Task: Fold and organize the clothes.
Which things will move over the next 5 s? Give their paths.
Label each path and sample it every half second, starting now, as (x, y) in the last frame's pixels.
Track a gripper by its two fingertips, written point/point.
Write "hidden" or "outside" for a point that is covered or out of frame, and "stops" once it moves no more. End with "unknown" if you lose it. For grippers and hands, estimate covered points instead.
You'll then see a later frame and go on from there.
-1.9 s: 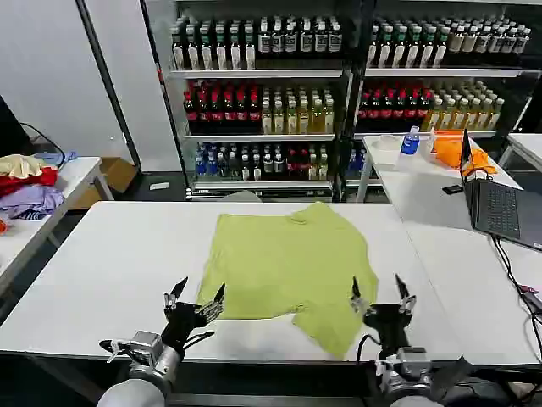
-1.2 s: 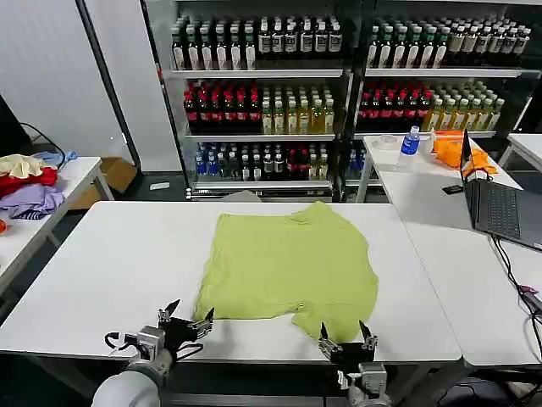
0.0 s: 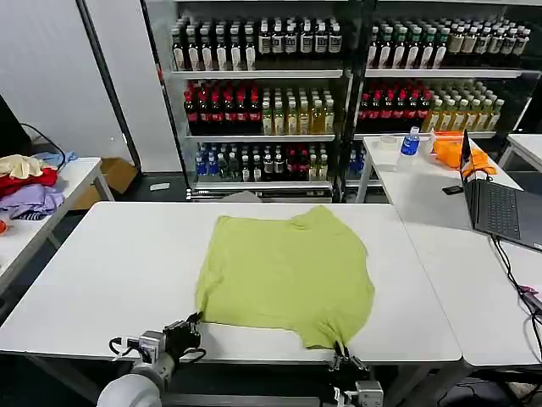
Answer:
lime green T-shirt: (289, 275) (293, 282) (296, 271) (293, 266) (293, 266) (293, 266) (294, 266) (294, 266) (295, 265) (296, 274) (296, 282)
robot's left gripper: (201, 318)/(202, 318) (202, 314)/(203, 314) (205, 303)/(206, 303) (208, 289)/(209, 289) (215, 282)/(218, 282) (202, 278)/(229, 285) (203, 291)/(229, 297) (206, 296)/(226, 300) (217, 300)/(218, 301) (213, 304)/(213, 304) (207, 313)/(208, 313)
robot's right gripper: (344, 342)/(344, 342) (368, 330)/(368, 330) (374, 299)/(374, 299) (365, 277)/(365, 277) (356, 269)/(364, 267) (350, 268)/(379, 261) (365, 282)/(395, 278) (368, 296)/(397, 294) (380, 299)/(380, 299) (386, 304)/(386, 304) (395, 324)/(402, 323)

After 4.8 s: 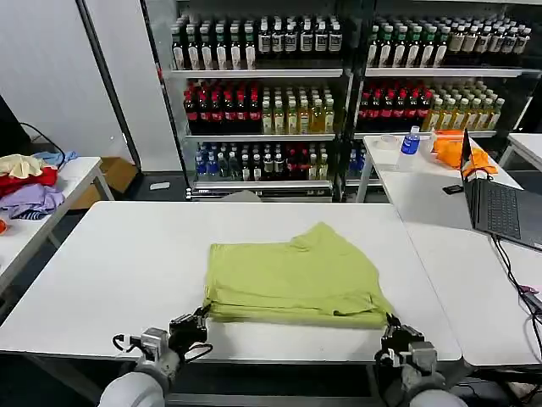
lime green T-shirt: (296, 280) (295, 286) (294, 292) (292, 298) (291, 298) (290, 298) (287, 299) (286, 300) (285, 300) (285, 305) (285, 310)
robot's left gripper: (210, 307)/(211, 307) (185, 314)/(215, 321) (167, 293)/(199, 300) (178, 273)/(207, 280) (200, 261)/(225, 266) (220, 253)/(227, 254) (221, 258)/(221, 258) (219, 260)/(219, 260) (212, 253)/(213, 253) (208, 254)/(208, 254) (209, 282)/(209, 282)
robot's right gripper: (393, 314)/(393, 314) (392, 327)/(426, 323) (398, 294)/(434, 290) (368, 258)/(398, 255) (342, 237)/(368, 235) (326, 231)/(350, 228) (328, 236)/(328, 236) (329, 236)/(329, 236) (334, 227)/(334, 227) (347, 238)/(347, 238) (361, 263)/(361, 263)

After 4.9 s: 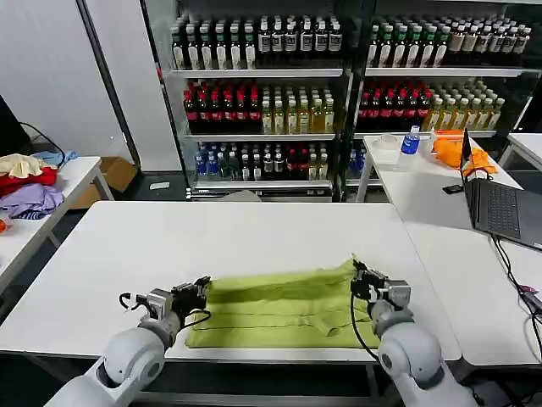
lime green T-shirt: (285, 309) (286, 312) (286, 315) (286, 315) (283, 314) (277, 313) (272, 312) (255, 307) (232, 298) (239, 299) (249, 302)
robot's left gripper: (210, 277)/(210, 277) (205, 292)/(206, 292) (192, 294)/(219, 302) (193, 300)/(221, 306) (210, 306)/(214, 306) (216, 313)/(217, 313) (210, 311)/(211, 310) (162, 281)/(163, 281) (153, 255)/(154, 255) (209, 259)/(210, 259) (248, 286)/(268, 277)
robot's right gripper: (358, 258)/(358, 258) (369, 283)/(369, 283) (354, 297)/(385, 295) (365, 299)/(397, 297) (371, 303)/(404, 301) (372, 305)/(406, 303) (371, 304)/(405, 302) (373, 299)/(408, 297) (376, 297)/(410, 296) stops

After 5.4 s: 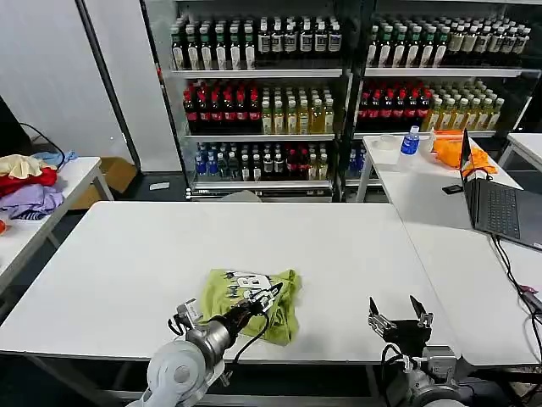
lime green T-shirt: (250, 304) (250, 303) (250, 304) (250, 304) (253, 305) (237, 298) (145, 259) (151, 276) (207, 282) (257, 272) (265, 276)
robot's left gripper: (263, 294)/(284, 286) (217, 278)/(239, 271) (191, 292)/(213, 285) (209, 297)/(224, 291) (223, 294)/(224, 294) (222, 286)/(222, 286) (150, 245)/(151, 244) (154, 248)/(154, 248) (233, 280)/(234, 280) (277, 267)/(303, 274) (295, 251)/(322, 255)
robot's right gripper: (377, 295)/(411, 294) (376, 293)/(409, 291) (378, 294)/(412, 292) (380, 296)/(414, 295) (381, 297)/(415, 295) (383, 296)/(417, 294) (385, 289)/(420, 288) (382, 291)/(416, 290) (386, 288)/(421, 288) (381, 283)/(415, 283) (371, 276)/(403, 275)

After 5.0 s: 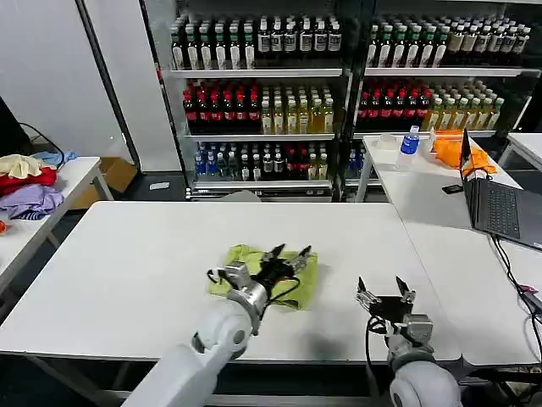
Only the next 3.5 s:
lime green T-shirt: (265, 276) (266, 276) (271, 272) (280, 264) (288, 259) stops
robot's left gripper: (295, 251)/(322, 255) (236, 246)/(262, 246) (203, 252)/(229, 252) (198, 258)/(225, 258) (205, 261)/(231, 262) (208, 258)/(235, 260) (208, 253)/(236, 257) (205, 253)/(235, 258)
robot's right gripper: (371, 276)/(403, 275) (331, 262)/(358, 263) (305, 256)/(305, 256) (311, 248)/(311, 248) (315, 235)/(339, 231) (328, 229)/(354, 223) (363, 254)/(395, 252) (386, 262)/(421, 262)

